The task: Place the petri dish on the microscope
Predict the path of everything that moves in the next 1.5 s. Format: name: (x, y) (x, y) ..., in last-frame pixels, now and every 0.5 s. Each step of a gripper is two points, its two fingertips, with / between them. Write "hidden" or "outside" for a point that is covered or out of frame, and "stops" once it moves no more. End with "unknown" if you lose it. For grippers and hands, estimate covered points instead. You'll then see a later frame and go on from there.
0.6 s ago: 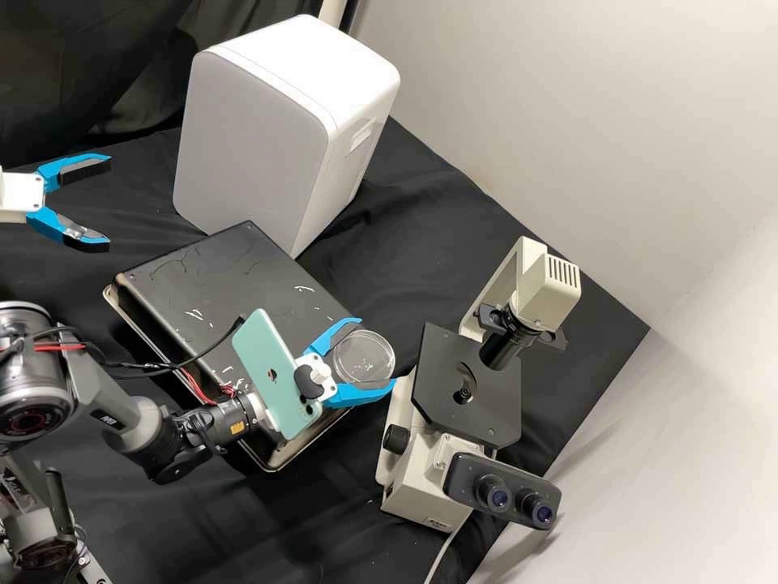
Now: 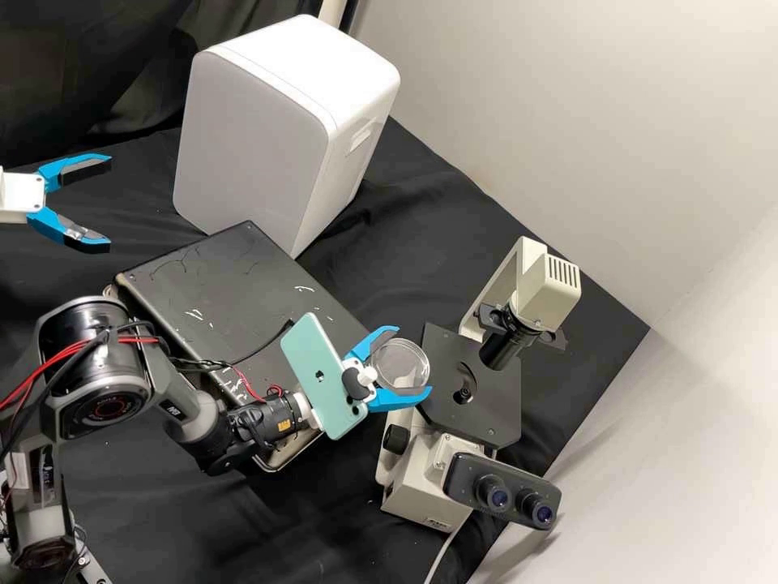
clear petri dish: (400, 366) (415, 376) (429, 378) (442, 376)
right gripper: (399, 328)/(432, 389) (415, 338)/(446, 400) (429, 341)/(459, 402) (442, 338)/(472, 397)

